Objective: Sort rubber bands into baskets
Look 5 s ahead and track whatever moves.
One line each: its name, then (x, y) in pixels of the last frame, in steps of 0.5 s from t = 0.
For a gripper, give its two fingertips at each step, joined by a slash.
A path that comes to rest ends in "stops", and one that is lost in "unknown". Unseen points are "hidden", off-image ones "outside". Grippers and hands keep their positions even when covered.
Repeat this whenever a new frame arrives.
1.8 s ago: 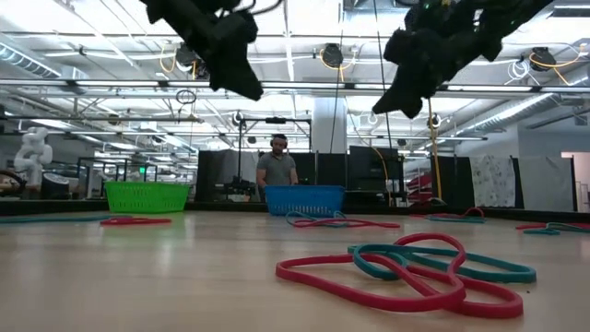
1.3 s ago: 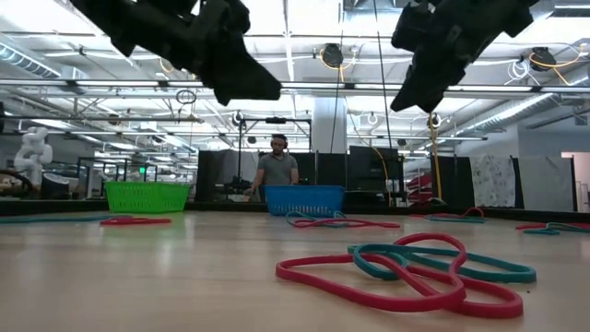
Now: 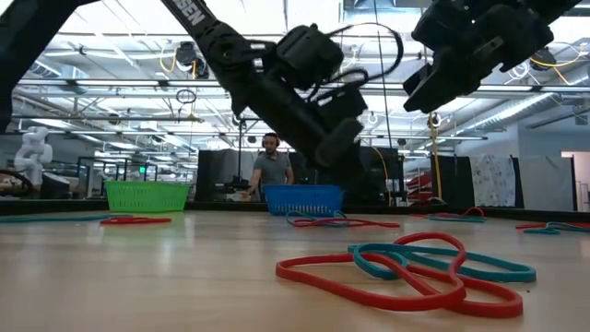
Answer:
red rubber band: (346, 223) (347, 219) (354, 196) (325, 164) (281, 130) (197, 140) (166, 158) (140, 172) hidden hidden hidden
robot's left gripper: (370, 194)/(377, 196) (364, 227)/(369, 228) (373, 192)/(373, 192) (339, 128)/(339, 128) (258, 106)/(258, 106) (187, 120)/(187, 120) (156, 148)/(156, 148) (152, 154)/(152, 154) (148, 164)/(152, 166) (156, 155)/(160, 156) (186, 137)/(186, 134)
robot's right gripper: (405, 108)/(405, 108) (406, 110)/(406, 110) (406, 109)/(406, 109) (406, 106)/(406, 106) (406, 102)/(406, 102) (406, 103)/(406, 103) (406, 103)/(406, 103) (386, 85)/(386, 85) (358, 81)/(358, 81) (356, 87)/(356, 87) (357, 90)/(357, 90)

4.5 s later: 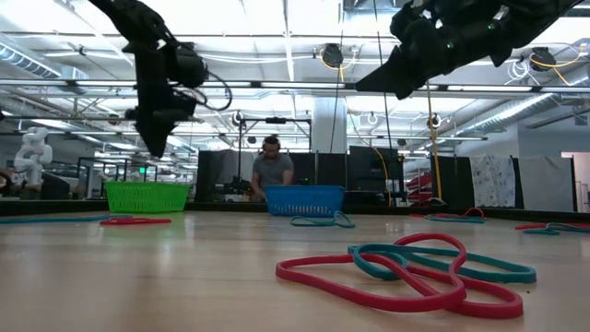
red rubber band: (449, 214) (449, 214) (449, 214) (449, 214) (449, 214) (448, 213) (445, 212) (445, 172) (425, 134) (387, 110) (377, 102)
robot's left gripper: (156, 155)/(160, 156) (186, 137)/(186, 134) (226, 108)/(223, 104) (234, 89)/(235, 85) (246, 88)/(246, 83) (248, 90)/(247, 86) (248, 90)/(247, 85) (250, 83)/(249, 78) (274, 67)/(273, 60) (321, 69)/(324, 54) (368, 75)/(372, 58)
robot's right gripper: (356, 87)/(356, 87) (357, 90)/(357, 90) (396, 123)/(396, 123) (453, 180)/(453, 180) (462, 204)/(466, 203) (472, 213)/(477, 211) (470, 207)/(470, 207) (444, 144)/(444, 144) (422, 99)/(422, 99) (394, 65)/(394, 65) (377, 63)/(377, 63)

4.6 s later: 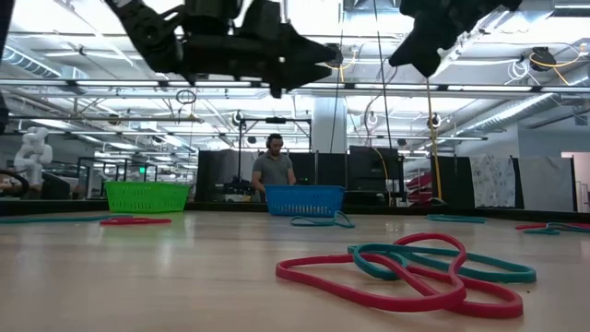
red rubber band: (379, 105) (376, 101) (373, 98) (371, 94) (364, 103) (316, 117) (239, 132) (158, 148) (148, 169) hidden hidden
robot's left gripper: (333, 69)/(337, 54) (374, 75)/(377, 57) (376, 76)/(379, 60) (375, 77)/(378, 64) (376, 70)/(377, 70) (321, 87)/(321, 87) (215, 106)/(215, 106) (178, 123)/(178, 123) (161, 149)/(162, 149) (153, 151)/(159, 154) (149, 141)/(154, 141)
robot's right gripper: (390, 64)/(390, 64) (376, 64)/(376, 64) (370, 60)/(370, 60) (366, 54)/(366, 54) (366, 54)/(365, 55) (375, 69)/(372, 80) (380, 74)/(375, 84) (380, 74)/(375, 84) (385, 79)/(380, 89) stops

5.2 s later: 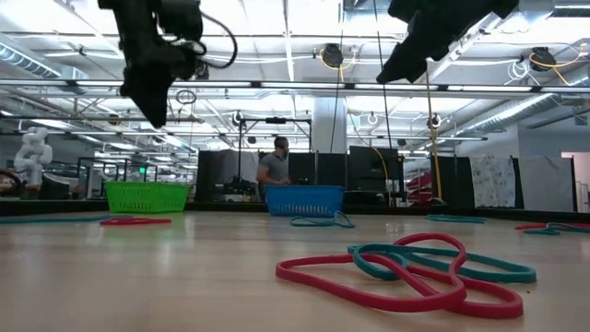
red rubber band: hidden hidden hidden hidden hidden hidden hidden hidden hidden (130, 100) (142, 119)
robot's left gripper: (158, 127)/(162, 125) (117, 108)/(110, 98) (1, 148)/outside outside outside outside outside outside outside (105, 52)/(105, 52) (176, 92)/(176, 92)
robot's right gripper: (384, 69)/(377, 81) (384, 74)/(372, 86) (397, 75)/(374, 89) (402, 57)/(375, 74) (401, 57)/(375, 74) (402, 57)/(375, 73) (403, 59)/(376, 75) (403, 59)/(376, 75) (403, 59)/(375, 74) (398, 60)/(372, 73) (372, 69)/(358, 76)

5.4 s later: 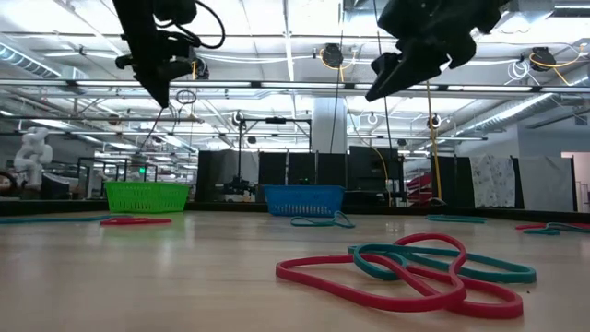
red rubber band: (153, 138) (153, 156) (147, 166) hidden hidden hidden hidden hidden hidden hidden hidden
red rubber band: (556, 227) (556, 227) (556, 227) (556, 227) (556, 227) (556, 227) (556, 227) (556, 227) (556, 227) (546, 220) (507, 192)
robot's left gripper: (166, 105)/(166, 105) (155, 126)/(155, 126) (151, 140)/(151, 140) (147, 138)/(152, 140) (191, 130)/(196, 128) (257, 81)/(259, 76) (279, 70)/(278, 63) (285, 73)/(284, 66) (285, 73)/(284, 66) (285, 73)/(284, 66) (288, 62)/(286, 54)
robot's right gripper: (379, 95)/(367, 99) (377, 104)/(368, 107) (383, 103)/(376, 108) (399, 71)/(392, 80) (415, 79)/(409, 91) (471, 109)/(470, 121) (498, 161)/(499, 166) (531, 205)/(537, 204) (551, 219)/(559, 216) (563, 232)/(565, 231) (480, 174)/(480, 174)

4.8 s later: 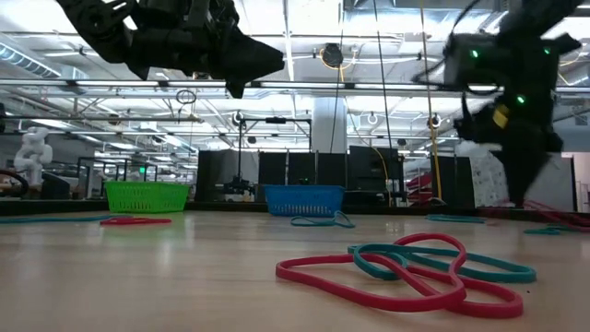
red rubber band: (536, 213) (465, 160) (394, 107) (382, 96) (382, 97) (373, 106) (319, 126) (225, 123) (160, 141) (139, 169) (145, 172)
robot's left gripper: (285, 64)/(283, 56) (307, 69)/(305, 60) (347, 76)/(347, 67) (361, 83)/(362, 74) (361, 84)/(362, 77) (361, 81)/(361, 80) (327, 82)/(327, 82) (216, 89)/(216, 89) (162, 114)/(162, 114) (146, 142)/(147, 142) (149, 142)/(153, 144)
robot's right gripper: (515, 203)/(515, 203) (431, 142)/(431, 142) (382, 90)/(382, 90) (384, 86)/(384, 86) (383, 86)/(383, 86) (388, 87)/(388, 89) (393, 87)/(389, 95) (379, 78)/(373, 82) (375, 85)/(370, 87) stops

